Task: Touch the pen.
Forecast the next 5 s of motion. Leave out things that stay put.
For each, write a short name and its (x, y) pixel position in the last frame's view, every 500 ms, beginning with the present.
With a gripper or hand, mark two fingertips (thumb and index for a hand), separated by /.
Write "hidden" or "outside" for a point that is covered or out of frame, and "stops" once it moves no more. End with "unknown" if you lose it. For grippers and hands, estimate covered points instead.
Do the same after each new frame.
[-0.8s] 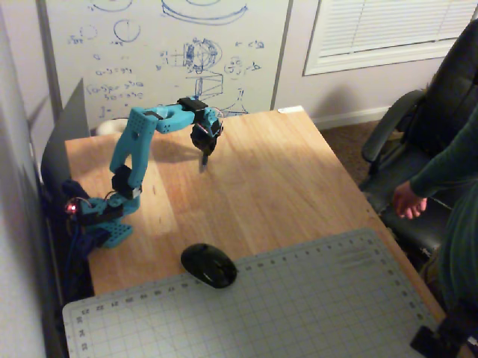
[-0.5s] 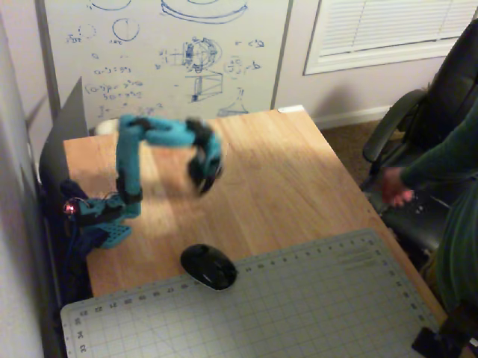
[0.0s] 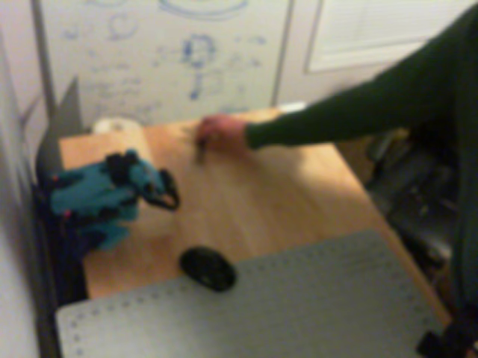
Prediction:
blue and black pen: (202, 147) (164, 160) stops
black robot gripper: (176, 209)/(178, 207) (173, 210)/(176, 207) (174, 209)/(177, 207) (175, 209)/(178, 207) (176, 203)/(178, 201) (177, 190)/(180, 188) (185, 164)/(187, 162) (182, 156)/(181, 154) (174, 158)/(171, 156) (170, 159)/(168, 157) (168, 159)/(166, 157)
human hand: (203, 145)/(196, 139) (232, 130)/(222, 118) outside outside outside outside outside outside outside outside outside

